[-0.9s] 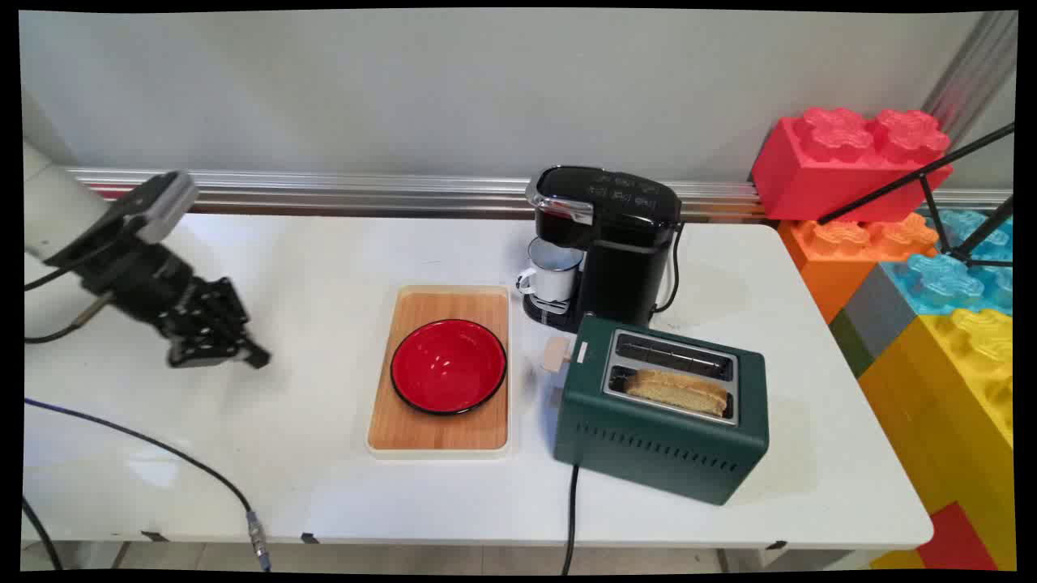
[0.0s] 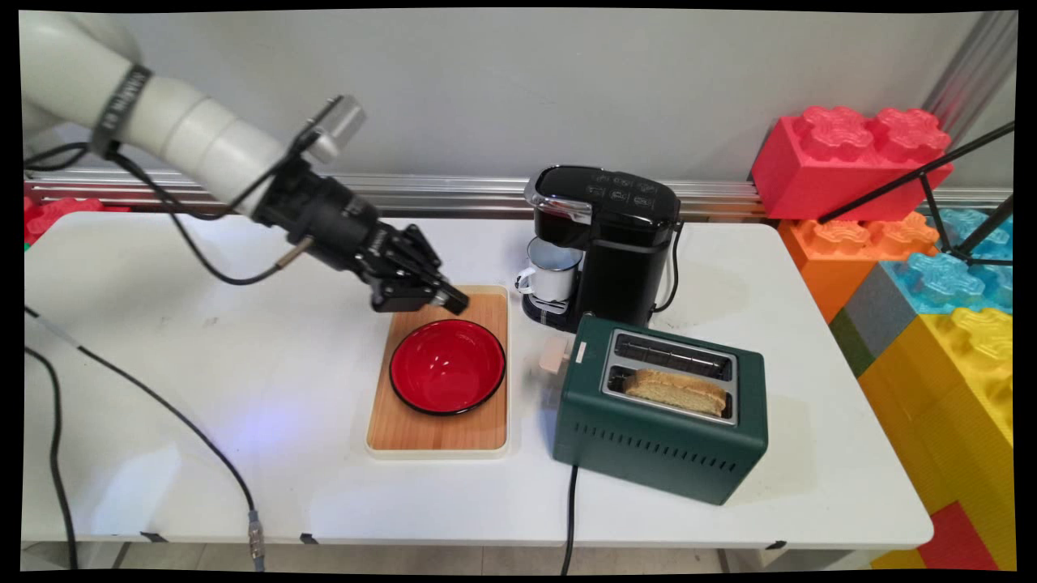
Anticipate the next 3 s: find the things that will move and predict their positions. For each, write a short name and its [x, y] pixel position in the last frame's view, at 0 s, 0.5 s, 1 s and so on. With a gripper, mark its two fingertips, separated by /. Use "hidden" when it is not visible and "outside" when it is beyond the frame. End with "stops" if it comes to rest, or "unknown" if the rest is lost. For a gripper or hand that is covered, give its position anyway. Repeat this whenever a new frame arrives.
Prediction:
beige toaster lever: [554, 355] [554, 355] [554, 355] [553, 357] [551, 362] [550, 369] [549, 376]
robot gripper: [459, 311]/[465, 301] [511, 323]/[517, 313] [537, 335]/[544, 325] [547, 347]/[553, 337] [553, 358]/[558, 348] [554, 366]/[560, 357] [554, 374]/[561, 364]

